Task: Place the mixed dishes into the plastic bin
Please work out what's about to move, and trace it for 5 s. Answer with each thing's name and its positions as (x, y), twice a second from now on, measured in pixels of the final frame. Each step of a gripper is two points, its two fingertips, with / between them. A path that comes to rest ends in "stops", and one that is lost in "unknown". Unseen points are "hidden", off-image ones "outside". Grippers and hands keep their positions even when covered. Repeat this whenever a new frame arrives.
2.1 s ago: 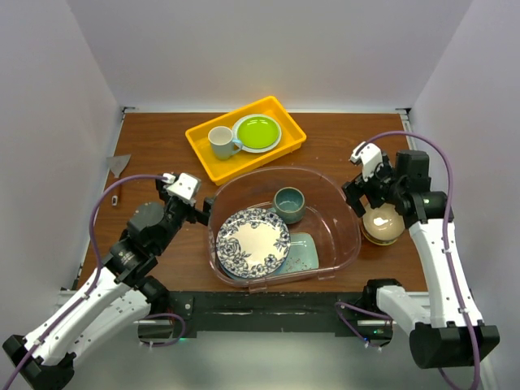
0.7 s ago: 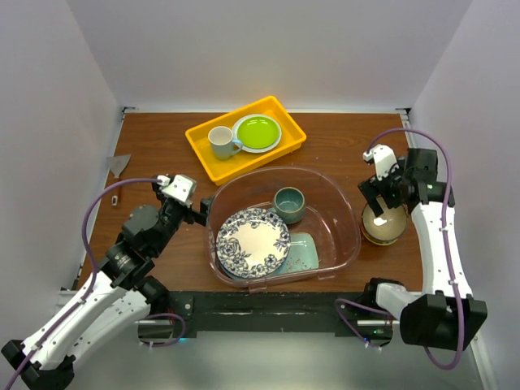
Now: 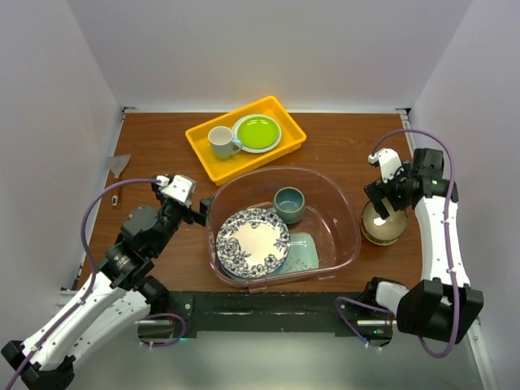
beige bowl with dark rim: (383, 220) (383, 220) (383, 220) (383, 220) (383, 220) (383, 220) (384, 219) (384, 217) (387, 213) (386, 206) (363, 203)
robot's right gripper: (377, 210)/(401, 193) (380, 213)/(404, 196) (380, 213)/(404, 196) (381, 215)/(404, 198) (382, 216)/(405, 200) (386, 221)/(408, 205) (387, 209)/(408, 194) (392, 204)/(395, 201) (397, 201)/(398, 200) (401, 187)/(402, 185) (371, 183)/(372, 181)

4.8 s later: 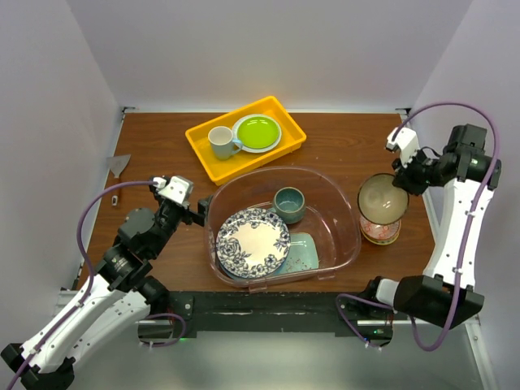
beige bowl with dark rim: (383, 199) (339, 208) (305, 215) (307, 218) (309, 224) (309, 230) (310, 237) stops
robot's right gripper: (393, 182)/(395, 180) (343, 187)/(344, 185) (305, 200)/(306, 198) (310, 197)/(311, 195) (321, 216)/(321, 215) (318, 220)/(319, 215) (317, 224)/(321, 212) (321, 218)/(330, 194) (336, 209)/(354, 183) (353, 195)/(379, 175) (376, 193)/(404, 180)

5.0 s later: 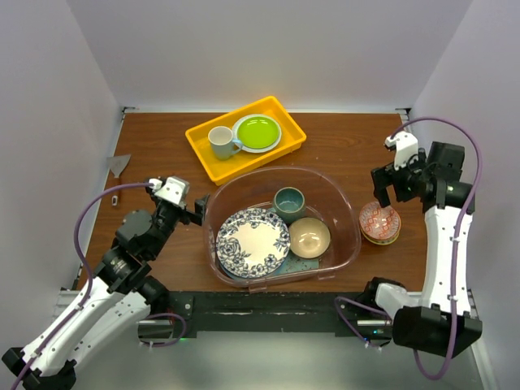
red patterned bowl: (379, 221) (379, 221) (379, 221) (379, 221) (379, 221) (379, 221) (379, 221) (379, 221) (374, 220) (380, 213) (389, 213)
robot's right gripper: (376, 193)/(404, 180) (390, 199)/(417, 187) (398, 208)/(425, 197) (400, 212)/(425, 201) (399, 216)/(423, 204) (395, 218)/(416, 209) (378, 206)/(397, 192) (378, 209)/(385, 194) (373, 205)/(373, 204) (378, 197)/(378, 197) (390, 196)/(390, 196)

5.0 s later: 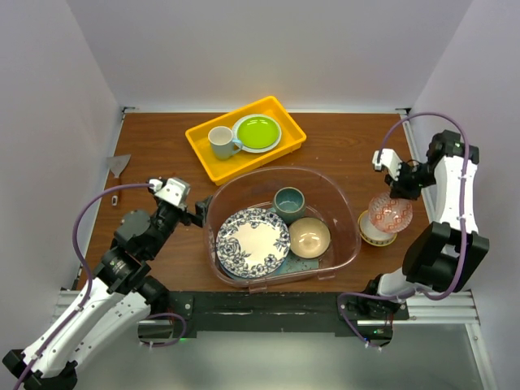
red patterned bowl: (390, 213) (392, 210) (384, 201) (359, 205) (338, 216) (326, 220) stops
robot's left gripper: (182, 179)/(211, 195) (181, 179)/(211, 194) (187, 181)/(216, 194) (208, 183)/(233, 191) (229, 191)/(250, 197) (248, 200)/(272, 206) (248, 199)/(275, 201) (251, 204)/(279, 205) (255, 205)/(283, 206) (258, 205)/(287, 208) (261, 208)/(290, 211)
robot's right gripper: (391, 195)/(392, 195) (397, 192)/(397, 192) (394, 186)/(394, 185) (369, 189)/(369, 188) (343, 200)/(343, 200) (331, 202)/(332, 202) stops

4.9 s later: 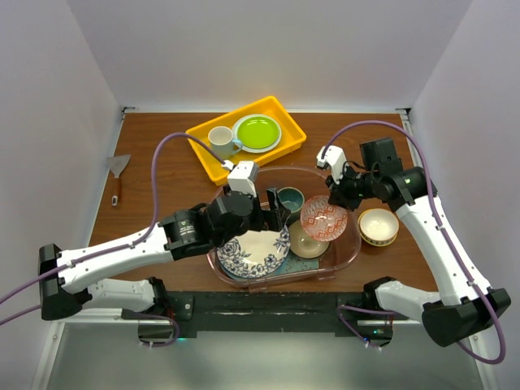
red patterned bowl: (324, 218) (324, 218) (322, 219) (311, 220) (310, 226) (310, 232) (309, 238) stops
robot's left gripper: (260, 207)/(289, 211) (270, 208)/(299, 212) (295, 211)/(304, 212) (293, 209)/(293, 210) (277, 212)/(277, 213) (278, 218)/(278, 218) (294, 225)/(294, 225) (297, 224)/(297, 225) (295, 224)/(298, 226) (290, 215)/(302, 223) (263, 190)/(288, 205)
robot's right gripper: (330, 201)/(330, 200) (330, 200)/(331, 200) (328, 201)/(328, 200) (321, 204)/(322, 201) (329, 212)/(341, 187) (338, 204)/(356, 180) stops

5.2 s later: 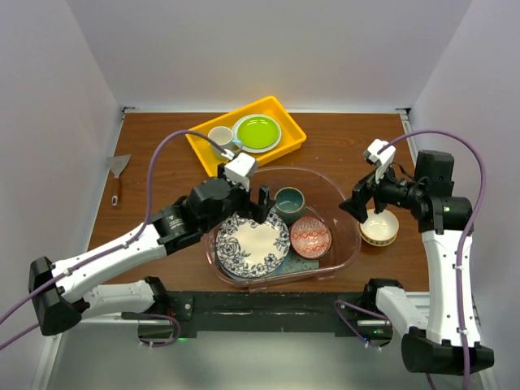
plain white bowl: (379, 225) (379, 225) (379, 225) (379, 225) (379, 225) (379, 225) (379, 225) (379, 225) (379, 226) (386, 212) (384, 199)
robot's left gripper: (248, 185)/(275, 201) (212, 178)/(241, 193) (194, 183)/(223, 194) stops
robot's right gripper: (340, 204)/(359, 182) (343, 204)/(362, 182) (346, 204)/(366, 182) (350, 202)/(372, 182) (359, 201)/(383, 182) (373, 201)/(398, 184) (382, 208)/(405, 191) (387, 219)/(400, 211) (392, 217)/(393, 217) (399, 203)/(399, 202) (400, 187)/(401, 186)

